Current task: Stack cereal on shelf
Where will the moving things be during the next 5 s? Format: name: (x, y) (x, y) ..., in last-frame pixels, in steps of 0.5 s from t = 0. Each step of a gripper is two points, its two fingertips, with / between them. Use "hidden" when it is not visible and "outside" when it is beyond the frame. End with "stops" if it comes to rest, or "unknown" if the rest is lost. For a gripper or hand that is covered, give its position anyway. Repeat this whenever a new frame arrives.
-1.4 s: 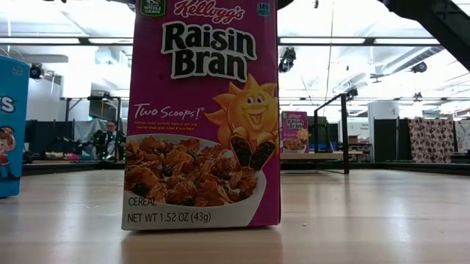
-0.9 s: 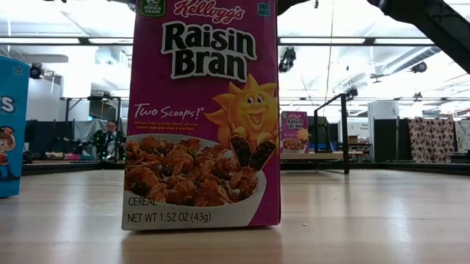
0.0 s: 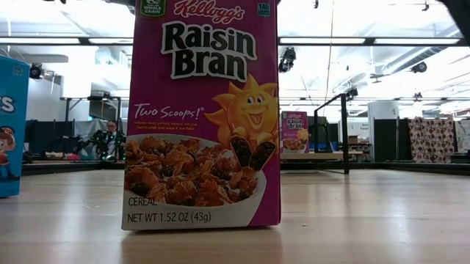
robot's left gripper: (186, 1)/(186, 1) (191, 6)/(191, 6) (206, 35)/(208, 33) (198, 74)/(202, 76) (194, 91)/(197, 90) (197, 101)/(199, 100) (198, 91)/(200, 88) (194, 100)/(196, 97) (193, 104)/(194, 101) (194, 103)/(195, 101) (195, 114)/(195, 112)
robot's right gripper: (226, 52)/(227, 55) (249, 44)/(248, 47) (279, 36)/(275, 39) (301, 27)/(295, 30) (319, 22)/(313, 25) (327, 20)/(321, 22) stops

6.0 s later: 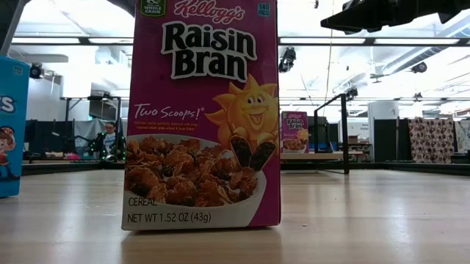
robot's left gripper: (200, 113)/(200, 113) (200, 113)/(199, 112) (201, 112)/(200, 112) (200, 113)/(200, 112) (200, 113)/(200, 112) (202, 111)/(201, 110) (200, 92)/(201, 87) (202, 61)/(200, 50) (202, 22)/(196, 4) outside outside
robot's right gripper: (327, 22)/(321, 24) (327, 22)/(321, 24) (327, 21)/(321, 24) (327, 21)/(321, 24) (327, 21)/(321, 24) (327, 22)/(321, 24) (323, 27)/(319, 29) (322, 20)/(318, 26) (318, 19)/(310, 30) outside outside

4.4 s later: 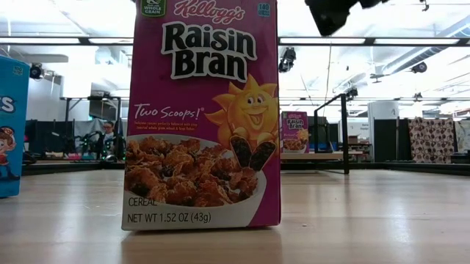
robot's left gripper: (209, 4)/outside outside outside outside outside outside stops
robot's right gripper: outside outside outside outside outside outside outside/(202, 33) (213, 16)/(204, 43) (214, 16)/(205, 42) (214, 15)/(204, 41) outside/(208, 4)

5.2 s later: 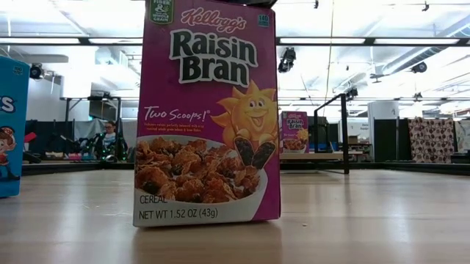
purple Raisin Bran cereal box: (209, 114) (209, 114) (209, 114) (209, 114) (209, 114) (263, 53) (311, 9) (311, 51) (308, 92) (302, 122) (298, 128)
robot's right gripper: outside outside/(204, 7) (212, 16)/(201, 48) (214, 13)/(202, 45) (213, 17)/(203, 42) outside outside (316, 21)/(309, 26) (307, 76)/(304, 77) (299, 111)/(297, 110) (292, 115)/(291, 115)

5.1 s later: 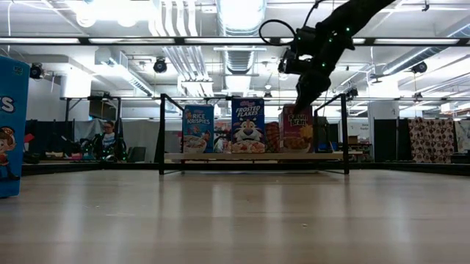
robot's right gripper: (294, 114)/(292, 114) (292, 108)/(291, 109) (280, 92)/(280, 93) (278, 107)/(278, 107) (282, 106)/(282, 106) (284, 107)/(284, 107) (286, 99)/(286, 99) (311, 105)/(311, 105) (307, 107)/(307, 107) (289, 77)/(289, 77) (287, 44)/(287, 44)

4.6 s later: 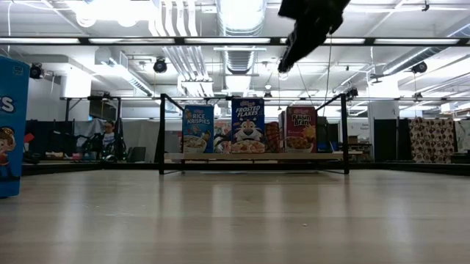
blue Rice Krispies cereal box: (9, 126) (9, 126) (9, 126) (9, 126) (9, 126) (9, 126) (9, 126) (11, 126) (16, 101) (133, 46) (194, 73)
robot's left gripper: outside outside outside outside outside outside outside outside outside outside (203, 40)/(199, 40)
robot's right gripper: (285, 66)/(285, 67) (289, 43)/(289, 43) (287, 46)/(287, 47) (288, 49)/(288, 49) (288, 49)/(288, 49) (288, 48)/(287, 48) (287, 47)/(286, 47) (287, 47)/(286, 47) (290, 51)/(289, 51) (301, 62)/(301, 62) (323, 60)/(323, 60)

